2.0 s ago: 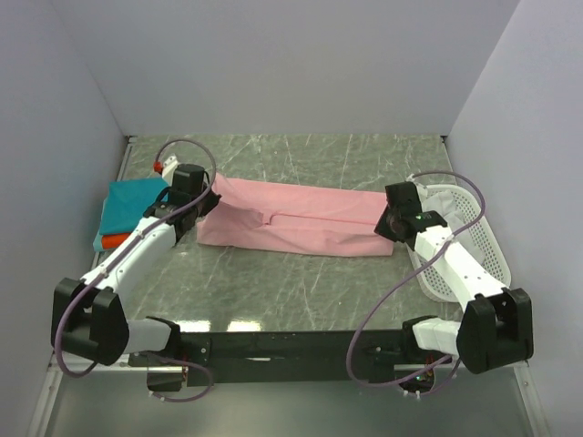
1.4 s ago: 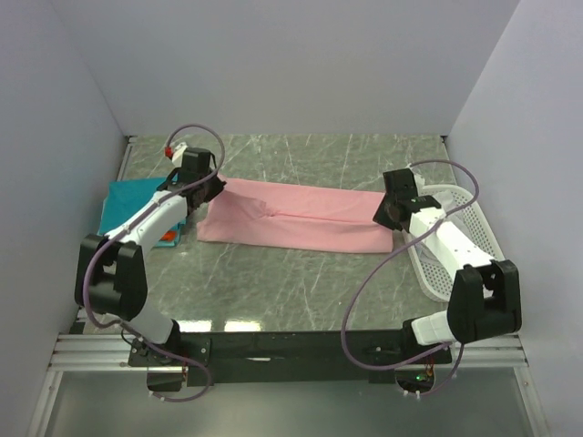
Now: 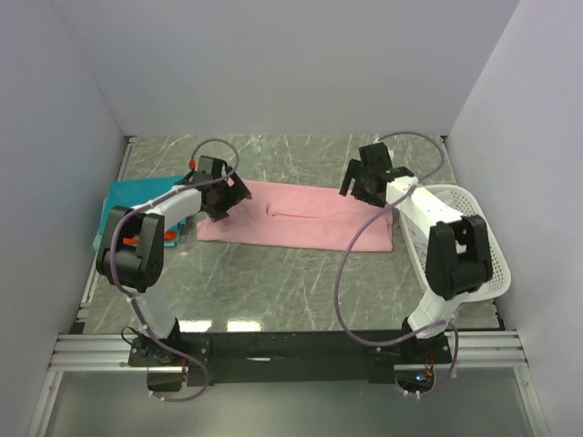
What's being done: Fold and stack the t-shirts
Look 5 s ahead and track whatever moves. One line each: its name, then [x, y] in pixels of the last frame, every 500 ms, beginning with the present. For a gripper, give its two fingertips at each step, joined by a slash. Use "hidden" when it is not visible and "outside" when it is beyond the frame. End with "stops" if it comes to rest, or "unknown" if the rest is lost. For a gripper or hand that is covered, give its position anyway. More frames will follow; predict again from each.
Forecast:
pink t-shirt: [294, 216] [298, 215] [306, 215] [297, 230] [291, 236] [290, 228] [291, 238] stops
robot's left gripper: [229, 214]/[250, 197] [239, 217]/[260, 200] [250, 196]/[270, 180] [255, 187]/[276, 173] [259, 180]/[280, 167] [268, 171]/[288, 158] [253, 186]/[278, 174] [254, 260]/[283, 251] [265, 325]/[294, 319] [278, 321]/[289, 318] [280, 322]/[281, 322]
robot's right gripper: [345, 194]/[369, 202] [336, 202]/[360, 209] [328, 232]/[351, 239] [292, 277]/[314, 277] [290, 300]/[311, 294] [301, 285]/[326, 280] [313, 276]/[340, 273] [330, 290]/[357, 289] [334, 297]/[361, 300] [334, 296]/[360, 300] [335, 305]/[354, 308]

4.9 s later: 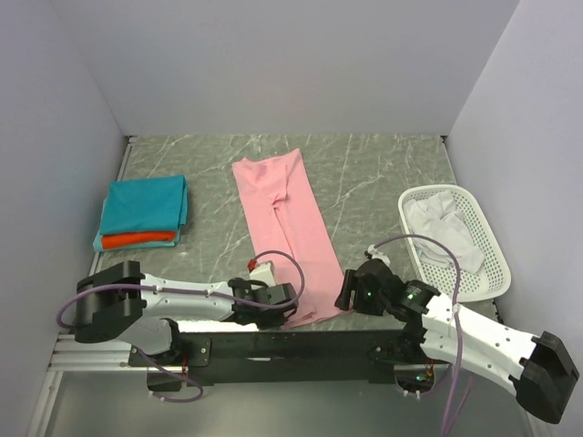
pink t-shirt: [290, 238] [289, 241] [283, 229] [283, 222] [282, 215] [281, 210] stops
robot's left gripper: [281, 322]/[282, 322] [279, 326]/[279, 326] [274, 296]/[274, 296] [263, 257]/[263, 257] [258, 236]/[259, 236] [254, 226]/[255, 225] [253, 222]/[255, 221] [241, 219]/[265, 207] [235, 239]/[259, 226] [259, 248]/[283, 236] [260, 254]/[283, 242]
robot's right gripper: [336, 303]/[357, 307] [339, 309]/[339, 309] [326, 272]/[326, 272] [316, 235]/[316, 235] [309, 213]/[309, 213] [305, 204]/[305, 204] [305, 201]/[305, 201] [297, 197]/[313, 201] [304, 219]/[323, 222] [290, 227]/[308, 230] [297, 236]/[314, 239]

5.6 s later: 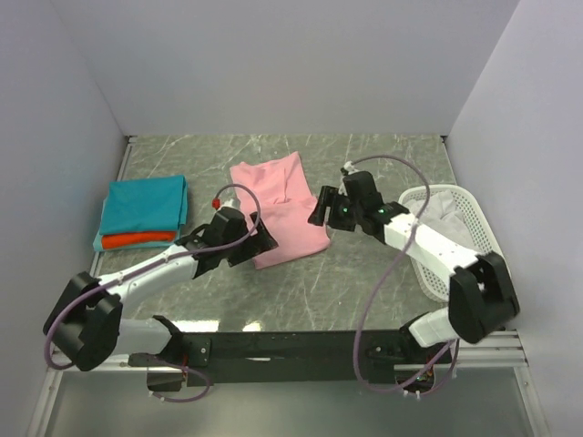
pink t-shirt: [280, 211] [280, 211] [280, 211] [279, 212] [283, 220] [299, 240] [303, 244] [300, 237] stops
robot's left gripper: [251, 256]/[276, 244] [248, 269]/[263, 261] [258, 265]/[258, 265] [259, 266]/[259, 266] [260, 269]/[260, 269] [274, 289]/[274, 289] [275, 278]/[275, 278] [267, 257]/[267, 257] [257, 252]/[257, 252] [251, 234]/[251, 234] [254, 213]/[254, 213]
robot's right gripper: [309, 220]/[329, 224] [319, 237]/[339, 242] [319, 242]/[337, 247] [323, 246]/[329, 248] [330, 251]/[330, 251] [353, 266]/[353, 266] [355, 257]/[355, 257] [343, 230]/[343, 230] [332, 224]/[332, 224] [334, 225]/[334, 225] [335, 219]/[335, 219]

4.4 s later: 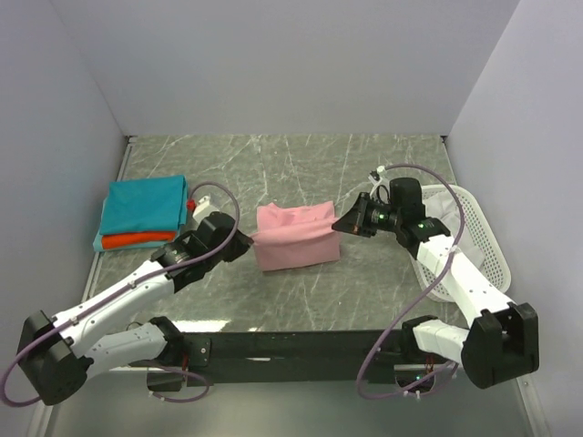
pink t-shirt: [297, 237] [297, 234] [297, 229] [298, 225] stops
robot's left gripper: [250, 240]/[250, 240] [254, 216]/[254, 216] [255, 203]/[255, 203] [252, 202]/[261, 197] [250, 199]/[275, 187] [265, 209]/[289, 198] [260, 207]/[283, 195] [252, 203]/[276, 190] [237, 222]/[263, 211] [247, 227]/[273, 217] [269, 224]/[273, 223]
robot's right gripper: [333, 226]/[333, 226] [335, 222]/[335, 222] [331, 208]/[331, 208] [326, 196]/[334, 202] [327, 195]/[340, 201] [308, 208]/[322, 213] [314, 206]/[327, 211] [319, 195]/[335, 200] [346, 217]/[368, 223] [360, 229]/[383, 237] [361, 233]/[386, 241]

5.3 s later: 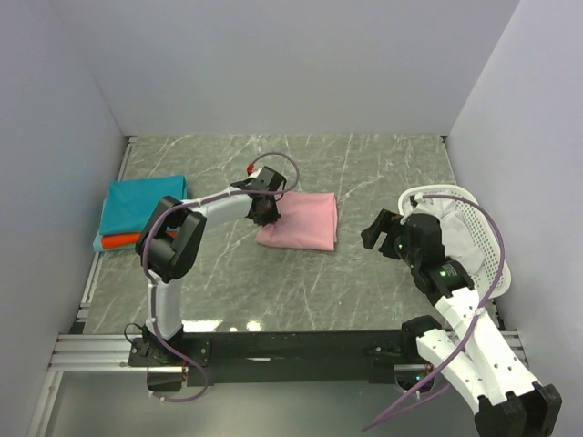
pink t-shirt: [300, 221] [259, 219] [222, 205] [185, 192] [169, 183] [161, 183] [151, 190] [139, 199] stops
robot's left gripper: [269, 222]/[272, 222] [230, 211]/[232, 211] [197, 191]/[199, 192] [164, 173]/[166, 174] [155, 156]/[159, 156] [143, 157]/[146, 158] [119, 174]/[122, 175] [90, 172]/[126, 174] [101, 139]/[137, 129] [187, 189]/[217, 179] [202, 240]/[229, 228]

